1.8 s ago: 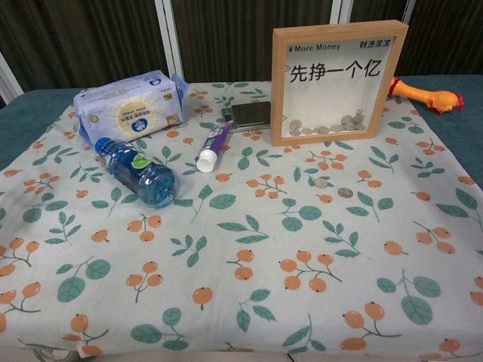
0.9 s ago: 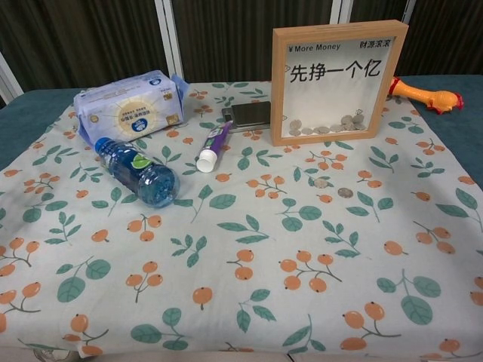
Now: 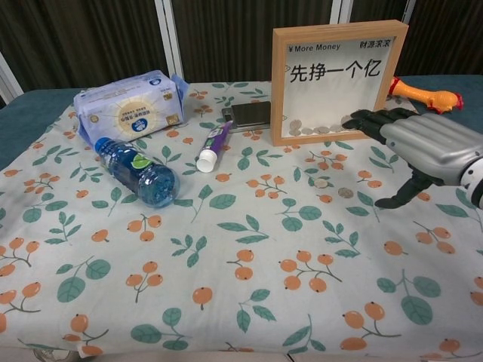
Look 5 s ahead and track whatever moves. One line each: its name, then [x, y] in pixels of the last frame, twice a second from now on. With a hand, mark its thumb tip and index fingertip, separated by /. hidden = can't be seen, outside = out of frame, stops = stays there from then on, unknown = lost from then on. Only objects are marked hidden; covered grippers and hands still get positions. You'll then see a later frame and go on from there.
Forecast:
silver coin: [345, 193] [345, 193] [345, 193] [345, 193] [345, 193] [345, 194] [349, 195] [349, 195] [348, 190] [344, 162] hidden
right robot hand: [376, 204]/[354, 125] [364, 210]/[344, 165] [356, 207]/[345, 174] [353, 204]/[345, 180] [352, 202]/[345, 186] [351, 200]/[345, 191] [349, 199]/[348, 193] [346, 197]/[347, 189] [346, 192]/[348, 186] [343, 164]/[345, 159] outside

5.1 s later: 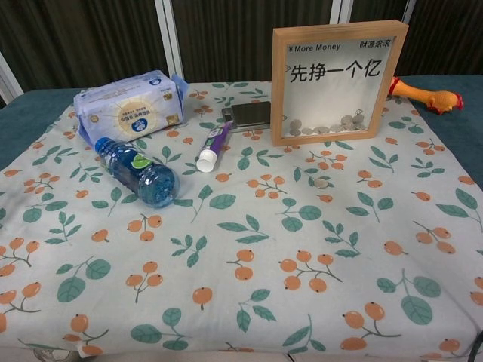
silver coin: hidden hidden [357, 13] [354, 20] [330, 87] [314, 130] [313, 130] [313, 130] [313, 130] [313, 130] hidden
right robot hand: outside outside [358, 14]/[357, 6] [355, 19]/[353, 11] outside [397, 17]/[392, 0] [396, 144]/[372, 89] [370, 188]/[343, 117] [343, 193]/[324, 143] [324, 192]/[313, 170] [325, 191]/[318, 176]

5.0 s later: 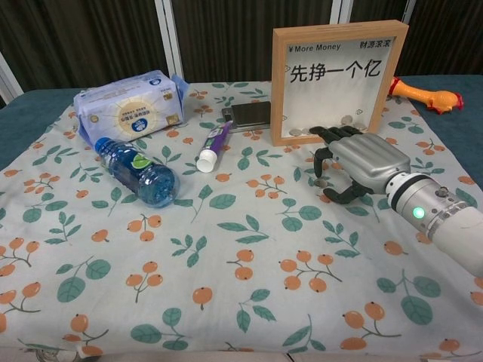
silver coin: [321, 183] [321, 183] [322, 184] [322, 184] [321, 183] [320, 180] [316, 122] hidden hidden [337, 11] [337, 18]
right robot hand: [325, 191]/[318, 176] [325, 189]/[320, 180] [323, 188]/[320, 180] [321, 188]/[319, 179] [316, 188]/[318, 179] [317, 182]/[318, 177] [314, 124]/[316, 119] outside outside [334, 11]/[337, 4] [334, 17]/[337, 10]

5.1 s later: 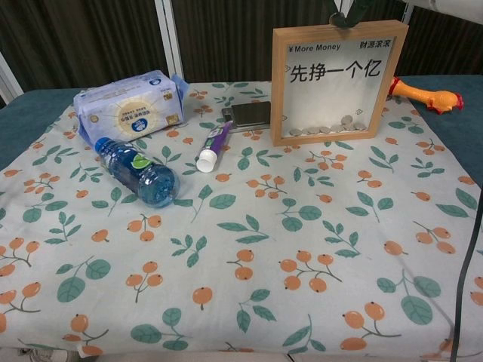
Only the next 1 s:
silver coin: [337, 20] [341, 26] [316, 129]

